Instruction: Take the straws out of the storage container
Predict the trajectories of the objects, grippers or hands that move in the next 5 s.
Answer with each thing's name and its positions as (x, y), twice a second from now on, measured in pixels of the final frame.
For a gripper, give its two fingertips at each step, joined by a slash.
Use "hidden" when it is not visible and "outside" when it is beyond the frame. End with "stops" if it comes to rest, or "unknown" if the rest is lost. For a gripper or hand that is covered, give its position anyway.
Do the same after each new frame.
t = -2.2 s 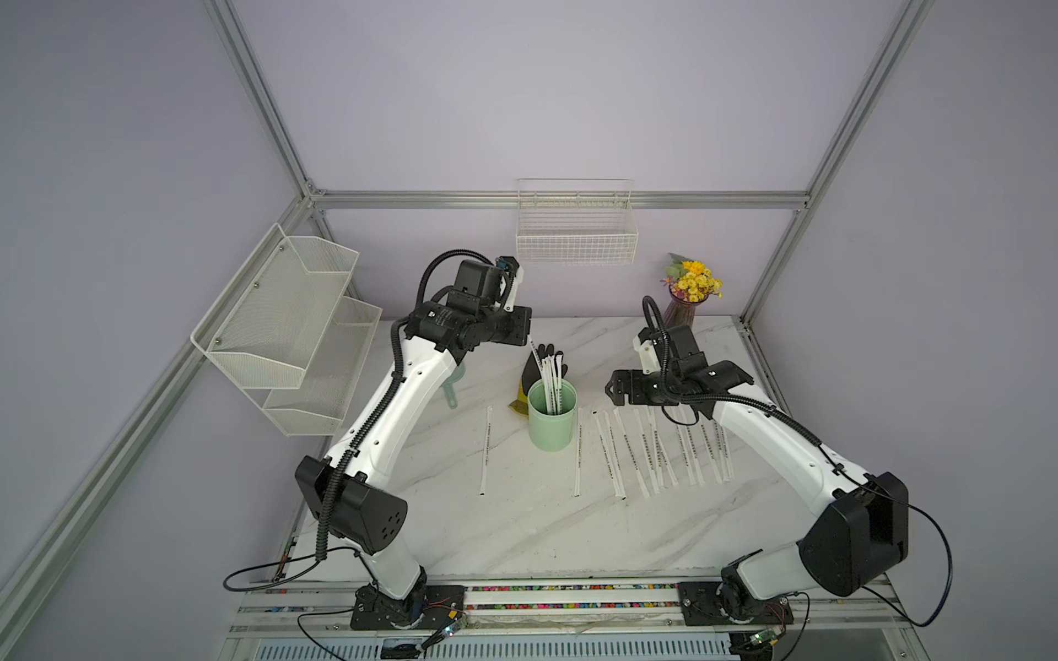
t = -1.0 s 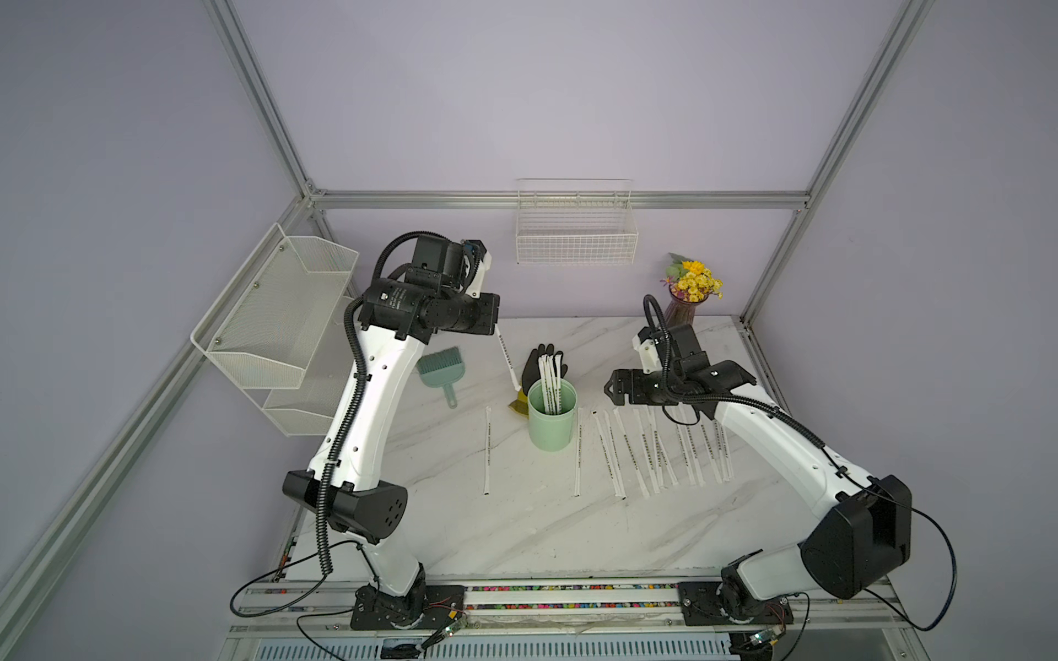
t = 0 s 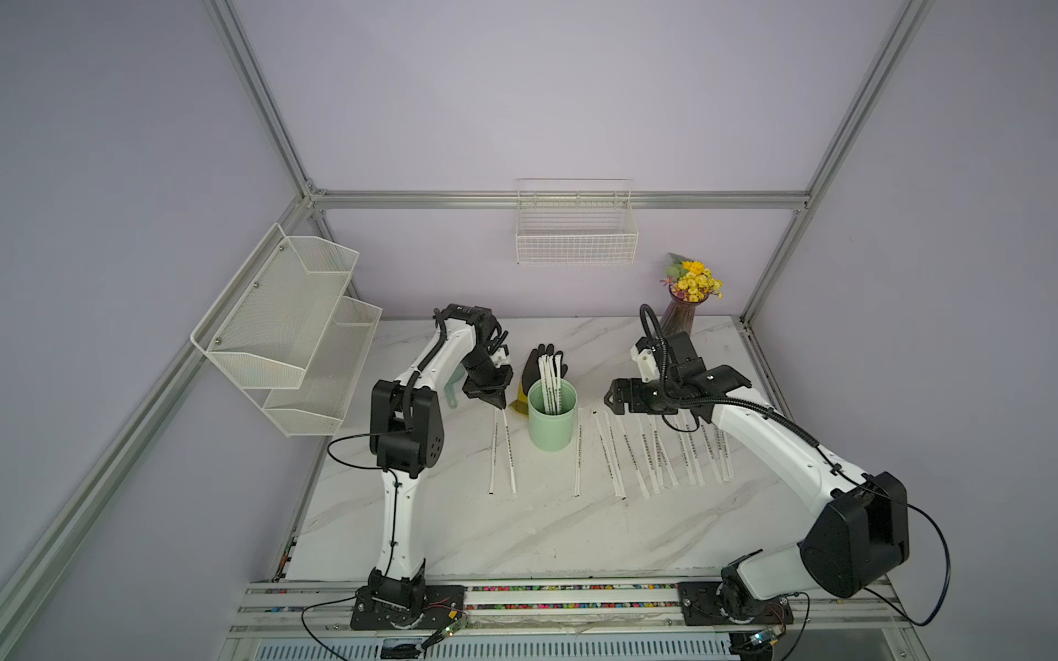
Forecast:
left gripper: (504, 408)/(504, 408) (503, 398)/(504, 395) (501, 387)/(504, 383) (503, 380)/(508, 373) (528, 389)/(531, 381) (537, 385)/(540, 377) (541, 380)/(544, 371) stops

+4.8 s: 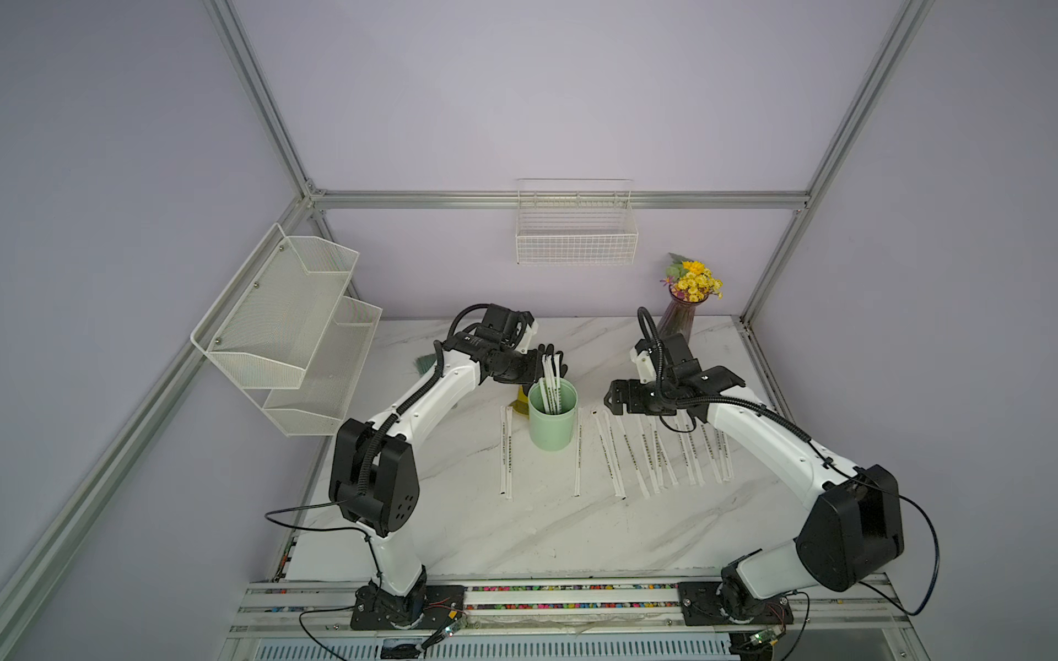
paper-wrapped white straw: (546, 395) (544, 389) (534, 370) (505, 369) (468, 385) (461, 417) (475, 437) (483, 445) stops
left gripper: (541, 377)/(541, 377) (538, 365)/(538, 365) (524, 343)/(524, 343) (497, 340)/(497, 340) (465, 354)/(465, 354) (462, 375)/(462, 375) (476, 395)/(476, 395) (484, 405)/(484, 405) (488, 412)/(488, 412) stops

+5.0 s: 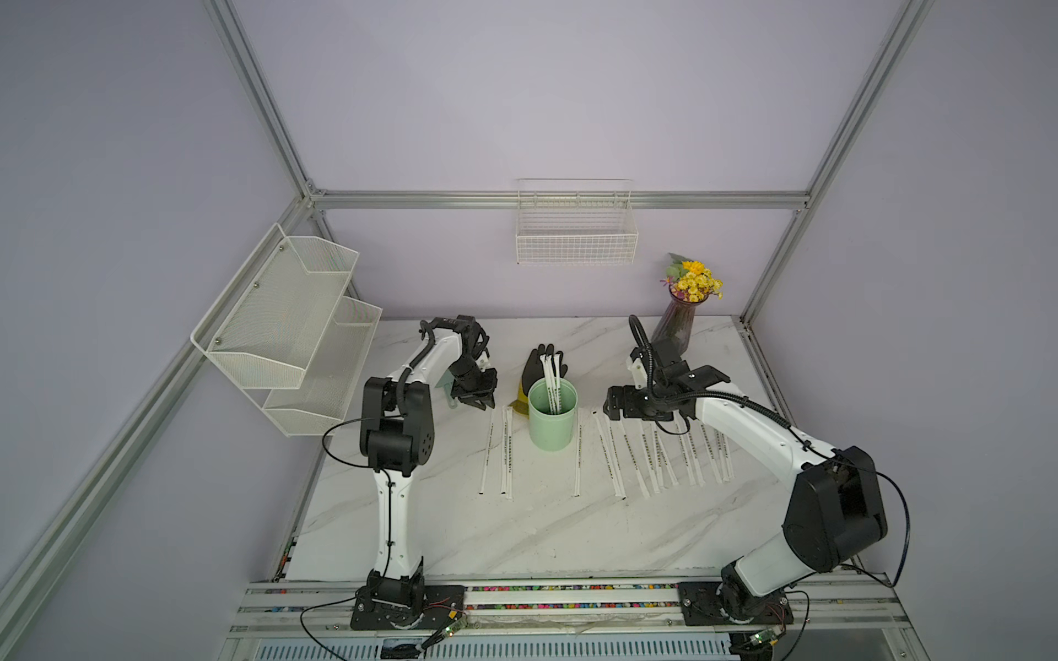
left gripper: (484, 410)/(494, 407) (514, 375)/(519, 365) (539, 387)/(542, 378) (541, 380)/(545, 372) (542, 377)/(547, 369) (543, 377)/(547, 369) (544, 377)/(546, 373) (545, 377)/(545, 377) (546, 374)/(546, 374) (543, 367)/(543, 367) (538, 355)/(538, 355)

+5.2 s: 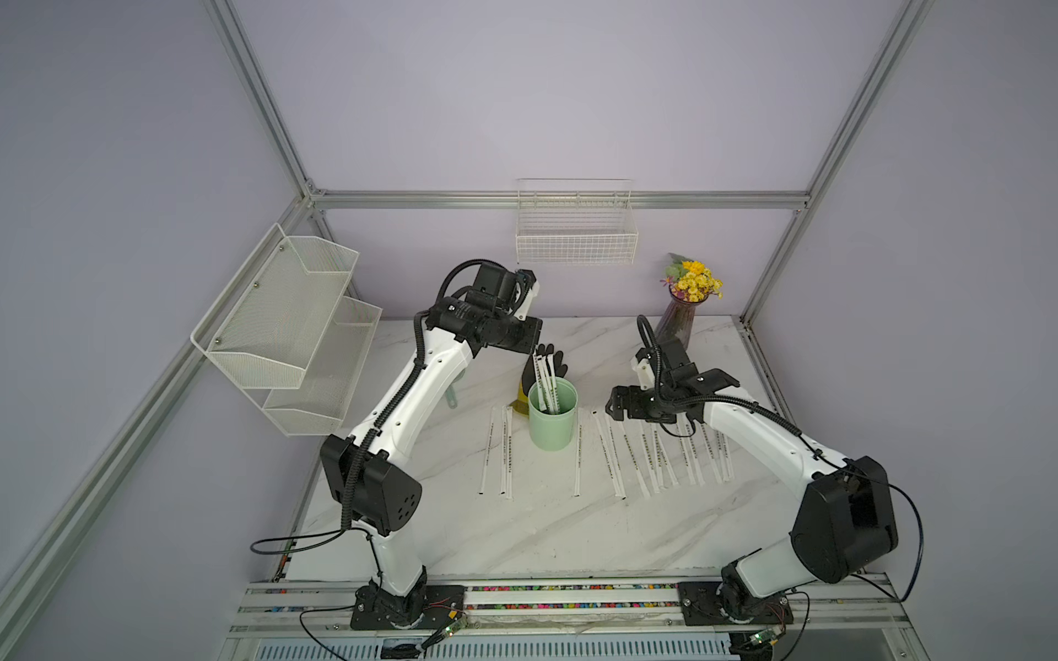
paper-wrapped white straw: (542, 378) (523, 358) (484, 349) (457, 384) (455, 420) (464, 440) (466, 448) stops
left gripper: (536, 350)/(536, 350) (514, 332)/(514, 332) (477, 332)/(477, 332) (456, 355)/(456, 355) (460, 379)/(460, 379) (471, 400)/(471, 400) (473, 410)/(473, 410) stops

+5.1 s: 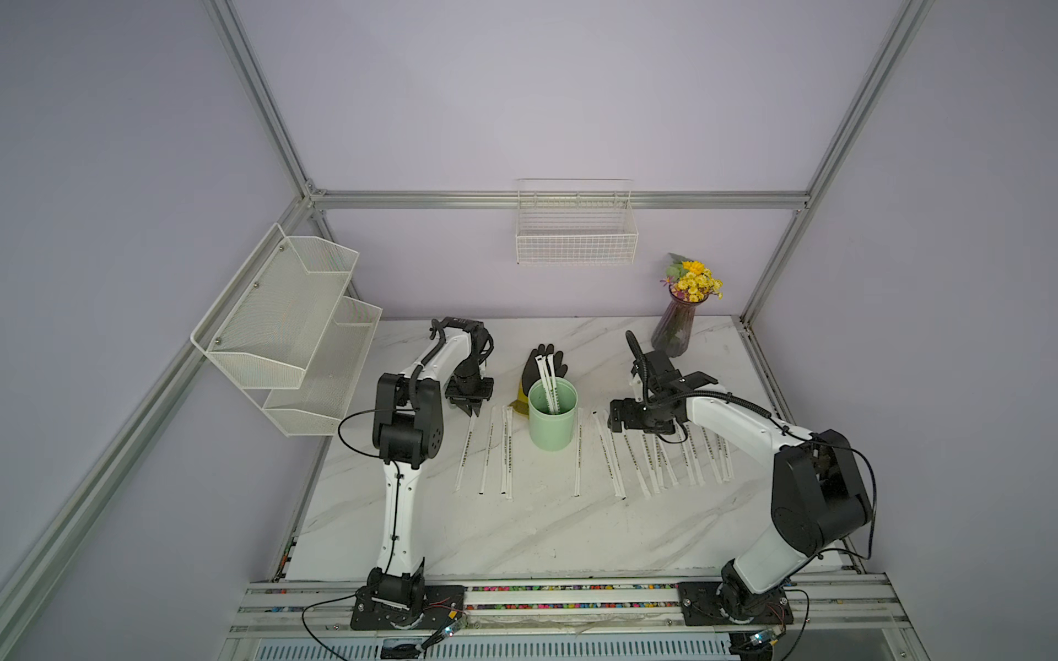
left gripper: (468, 415)/(479, 415) (484, 372)/(493, 367) (515, 375)/(521, 367) (537, 380)/(542, 372) (540, 375)/(545, 367) (542, 377)/(547, 369) (542, 376)/(547, 369) (542, 374)/(544, 372) (542, 373)/(542, 373) (540, 370)/(540, 370) (535, 357)/(535, 357)

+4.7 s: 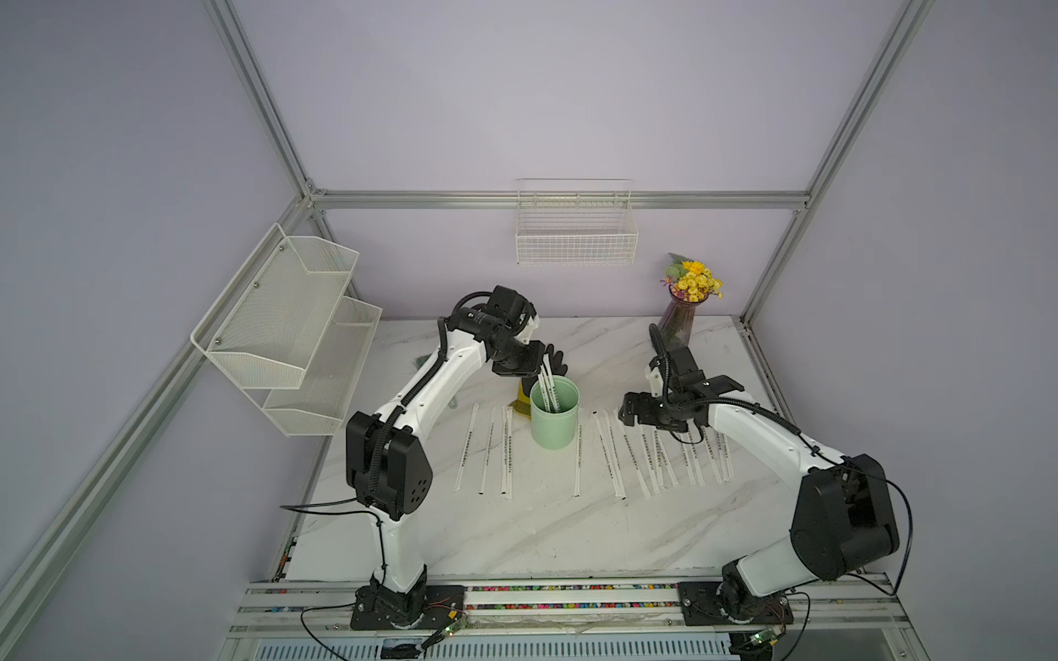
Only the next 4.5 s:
paper-wrapped white straw: (549, 392) (544, 378) (540, 365) (536, 352) (479, 344) (450, 390) (435, 425) (431, 438) (433, 442) (435, 446)
left gripper: (539, 369)/(539, 369) (533, 351)/(533, 351) (527, 333)/(527, 333) (521, 316)/(521, 316) (465, 314)/(465, 314) (448, 352)/(448, 352) (443, 387)/(443, 387) (441, 398)/(441, 398) stops

